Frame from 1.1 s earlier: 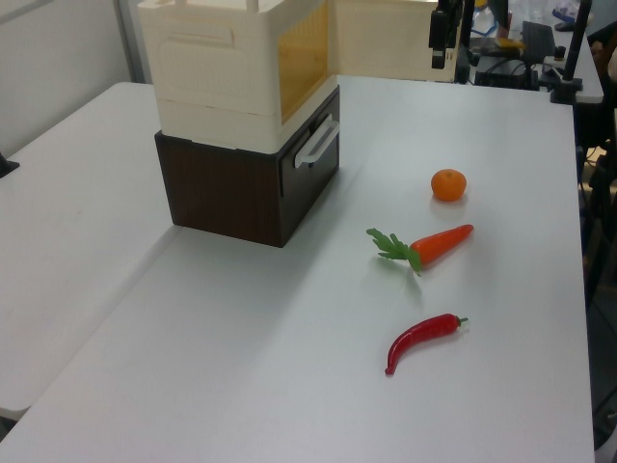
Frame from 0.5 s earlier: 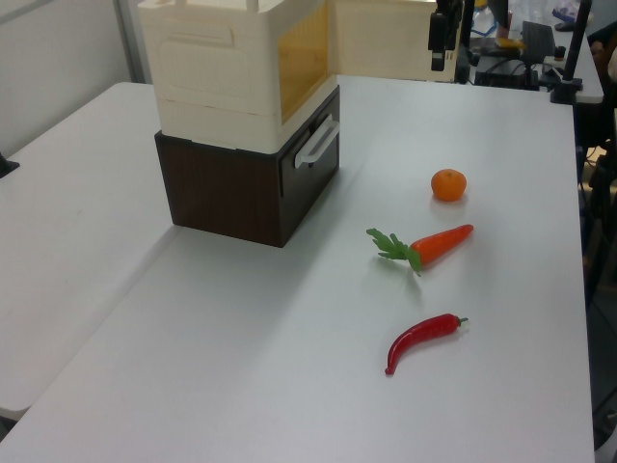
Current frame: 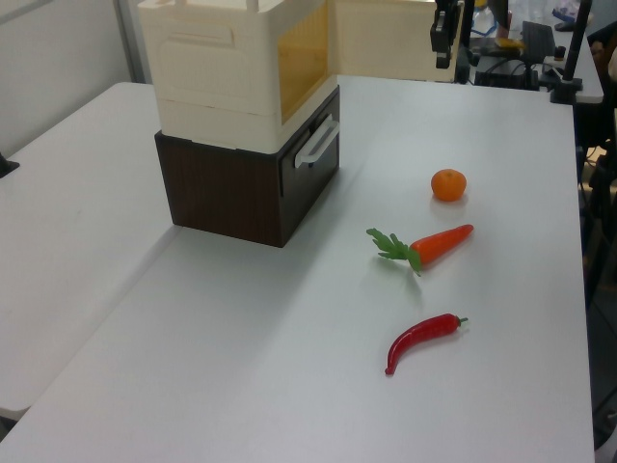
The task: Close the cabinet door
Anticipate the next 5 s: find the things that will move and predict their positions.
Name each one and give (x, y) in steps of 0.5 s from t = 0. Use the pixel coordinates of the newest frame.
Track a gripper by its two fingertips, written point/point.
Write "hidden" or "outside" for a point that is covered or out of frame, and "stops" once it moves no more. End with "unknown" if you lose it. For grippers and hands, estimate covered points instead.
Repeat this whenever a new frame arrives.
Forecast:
cream cabinet door: (396, 39) (396, 39) (396, 39) (396, 39) (396, 39) (394, 40) (381, 53) (353, 59) (317, 61) (311, 60) (308, 59)
gripper: (443, 68)/(442, 70) (442, 64)/(441, 64) (426, 13)/(426, 13) outside outside (402, 4)/(402, 4) (382, 17)/(382, 17) (356, 34)/(356, 34) (333, 27)/(332, 27) (320, 28)/(320, 28) (316, 31)/(316, 31)

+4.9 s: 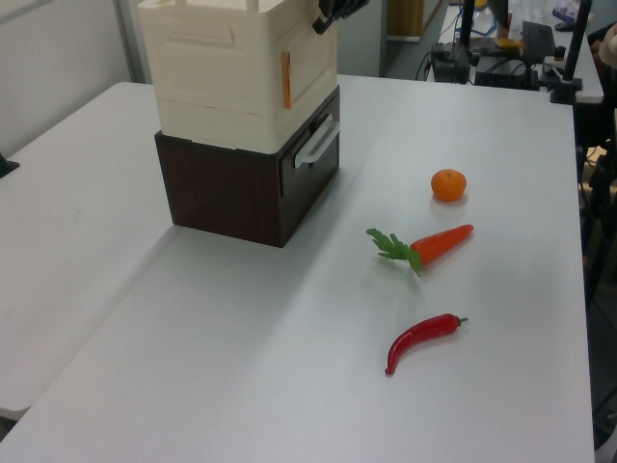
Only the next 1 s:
gripper: (316, 31)/(316, 31) (332, 50)/(332, 50) (411, 63)/(411, 63)

